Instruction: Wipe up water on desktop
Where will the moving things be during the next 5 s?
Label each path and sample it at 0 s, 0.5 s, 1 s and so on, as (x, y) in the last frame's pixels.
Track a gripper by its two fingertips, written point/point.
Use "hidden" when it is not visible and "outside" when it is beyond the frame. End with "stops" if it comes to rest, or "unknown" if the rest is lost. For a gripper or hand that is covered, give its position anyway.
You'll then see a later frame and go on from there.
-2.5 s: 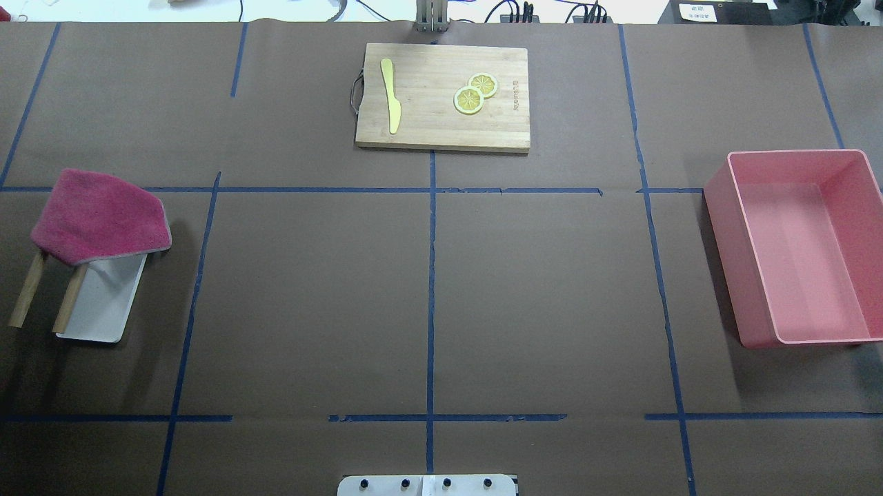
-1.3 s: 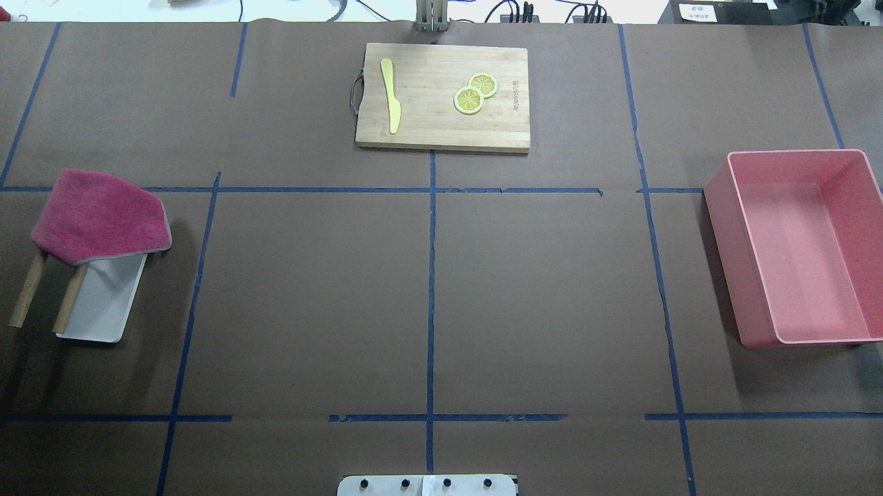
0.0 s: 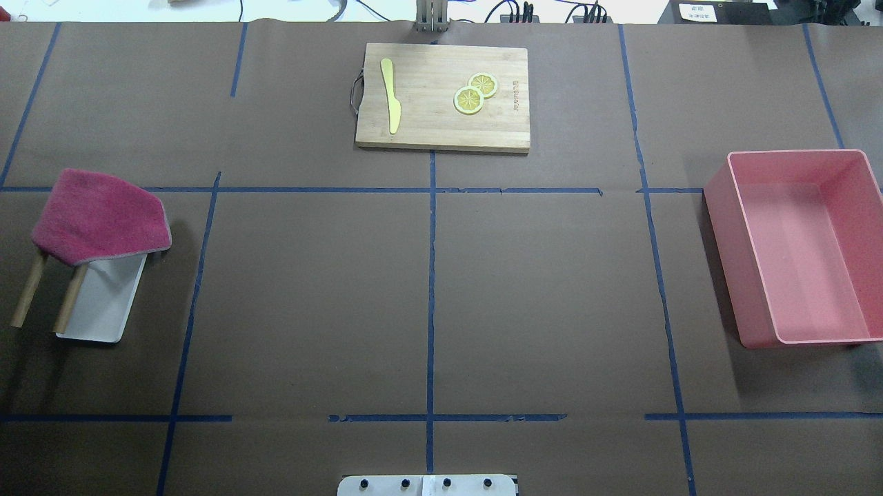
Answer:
robot's left gripper: outside outside outside outside/(34, 166) (20, 193)/(56, 184) (25, 201)/(56, 193) (33, 206)/(58, 200) (39, 208)/(59, 203) (43, 208)/(58, 205) (46, 208)/(55, 206) (50, 211)/(52, 210)

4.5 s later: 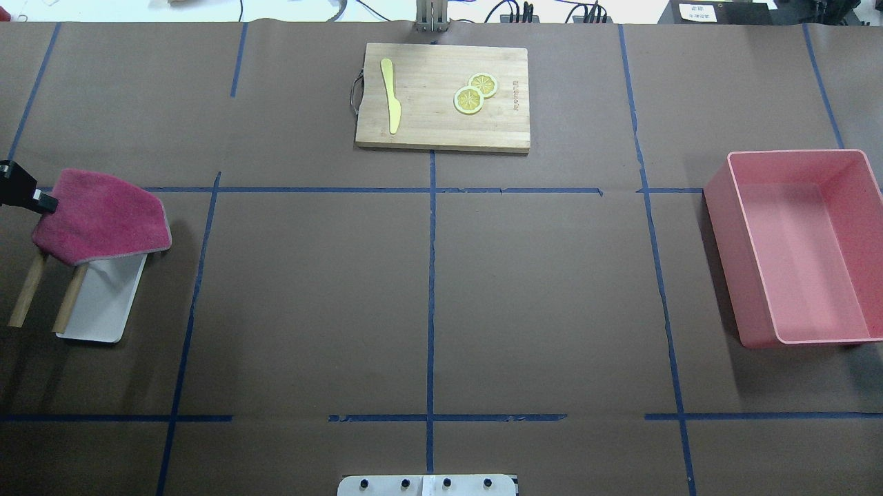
pink cloth: (99, 218) (98, 220) (91, 211) (80, 194) (77, 142) (104, 82) (164, 58) (235, 69) (296, 88) (351, 112) (397, 153)
robot's left gripper: (46, 208)/(55, 206) (50, 211)/(52, 211) (45, 207)/(46, 207) (32, 189)/(32, 188) (34, 117)/(34, 117) (64, 50)/(64, 49) (131, 31)/(132, 30) (221, 44)/(221, 43) (276, 60)/(277, 59) (334, 88)/(335, 87) (389, 129)/(389, 128)
robot's right gripper: outside outside outside outside outside outside (838, 149)/outside (694, 147)/(739, 139) (541, 200)/(588, 178) (457, 236)/(506, 201) (424, 258)/(472, 217)

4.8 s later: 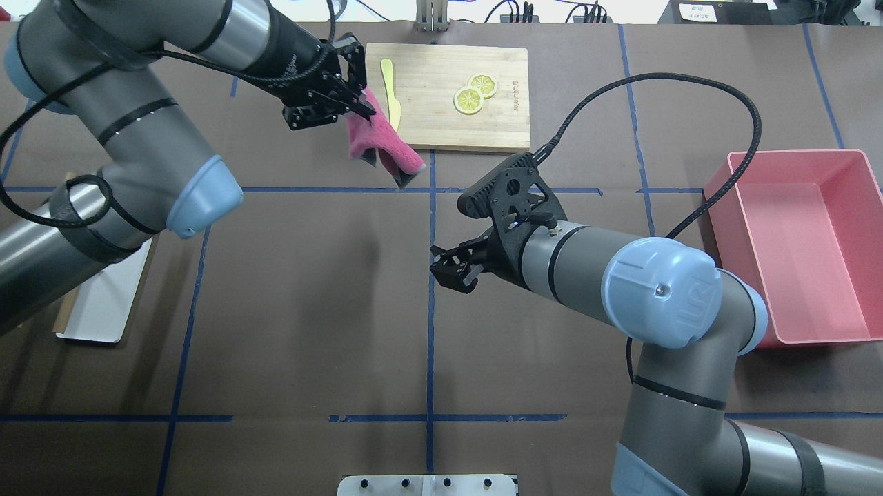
pink cloth: (384, 139) (420, 176) (427, 193) (426, 197) (430, 200) (431, 202) (429, 203) (429, 202) (429, 201) (431, 209) (439, 245)
robot's left gripper: (370, 114)/(371, 113) (414, 153)/(415, 152) (419, 168)/(420, 167) (417, 170)/(417, 170) (423, 175)/(424, 174) (423, 176)/(424, 176) (421, 177)/(422, 177) (421, 177)/(422, 177) (421, 177)/(422, 176) (421, 176)/(422, 176) (389, 196)/(424, 164)
robot's right gripper: (435, 252)/(483, 212) (417, 262)/(465, 220) (419, 257)/(468, 216) (424, 253)/(473, 212) (422, 258)/(471, 217) (422, 256)/(465, 220) (428, 248)/(456, 225) (431, 244)/(451, 228) (442, 237)/(443, 236) stops

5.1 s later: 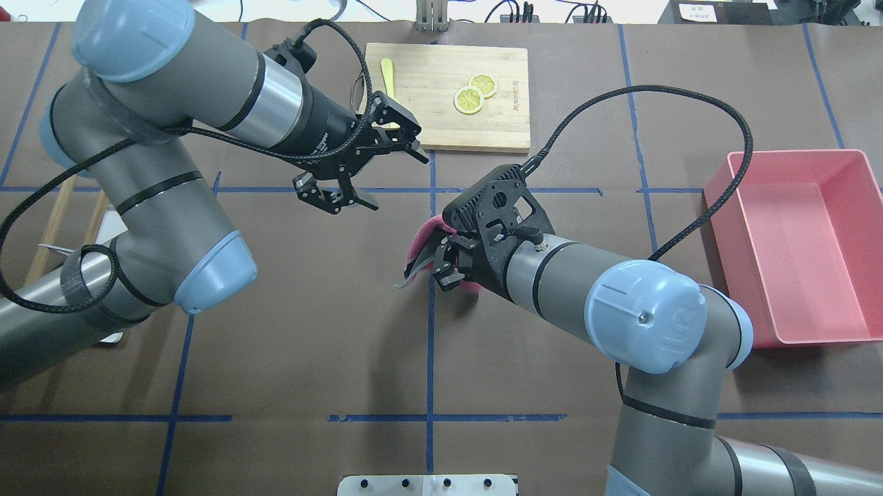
pink cloth: (440, 252) (451, 254) (487, 263) (504, 272) (523, 279) (540, 293) (545, 317) (545, 330) (546, 338) (562, 286) (600, 228)
robot's left gripper: (379, 201)/(421, 161) (334, 176)/(382, 126) (217, 98)/(262, 43) (110, 54)/(154, 9) (21, 38)/(86, 16) outside/(57, 48) outside/(48, 65) outside/(41, 82) stops
robot's right gripper: (442, 235)/(443, 234) (454, 235)/(456, 234) (491, 247)/(493, 246) (508, 256)/(510, 255) (531, 260)/(532, 259) (554, 271)/(556, 270) (555, 321)/(556, 321) (547, 354)/(549, 354) (552, 312)/(553, 312) (587, 250)/(588, 250) (627, 194)/(628, 194)

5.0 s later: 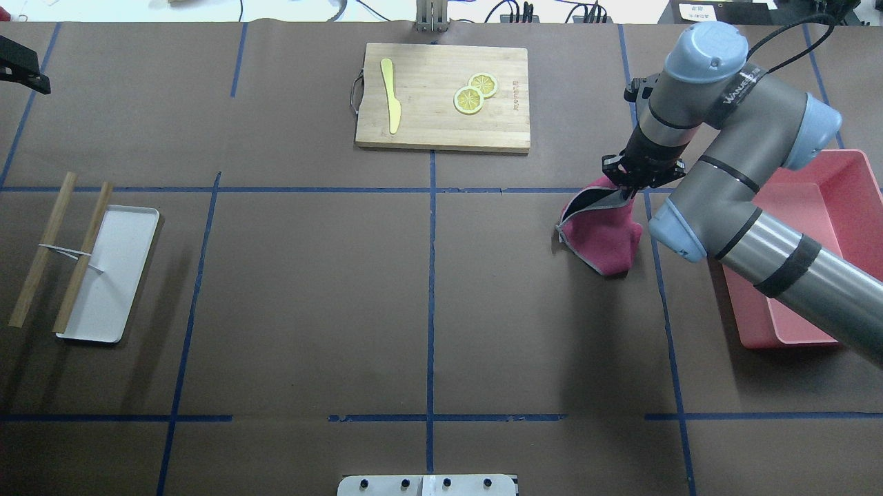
pink cloth: (600, 229) (601, 224) (601, 229) (567, 272) (523, 349) (537, 329) (570, 276) (603, 224) (617, 188) (635, 156) (752, 139)
robot's left gripper: outside/(44, 86) outside/(43, 88) outside/(43, 89) outside/(43, 89) outside/(43, 88) outside/(44, 88) outside/(45, 88) outside/(45, 88) outside/(45, 88) outside/(36, 95) outside
robot's right gripper: (625, 198)/(626, 198) (623, 187)/(625, 187) (584, 225)/(585, 225) (541, 301)/(542, 301) (502, 385)/(503, 386) (513, 345)/(515, 345) (572, 256)/(573, 256) (628, 188)/(630, 189) (629, 151)/(631, 152) (664, 128)/(666, 128) (799, 97)/(801, 97)

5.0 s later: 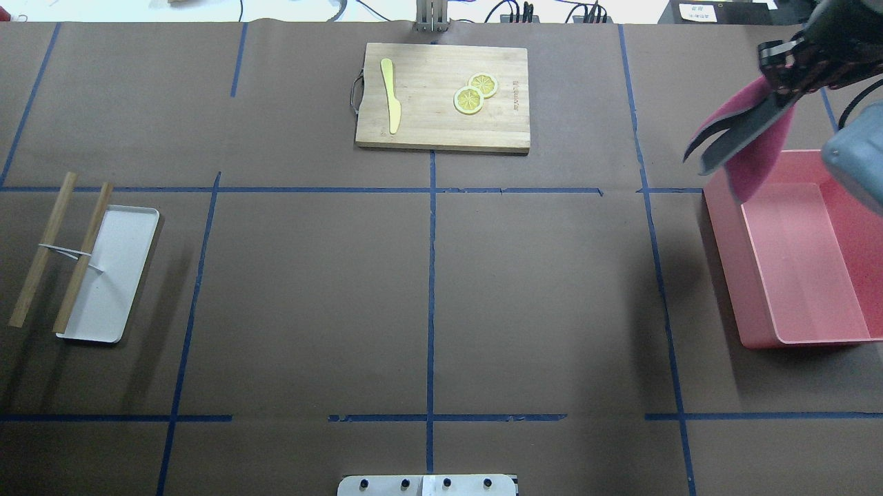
pink cloth: (744, 138) (842, 156) (831, 190) (804, 227) (785, 252) stops
robot's right gripper: (784, 101)/(785, 101) outside outside outside outside outside outside outside outside outside outside

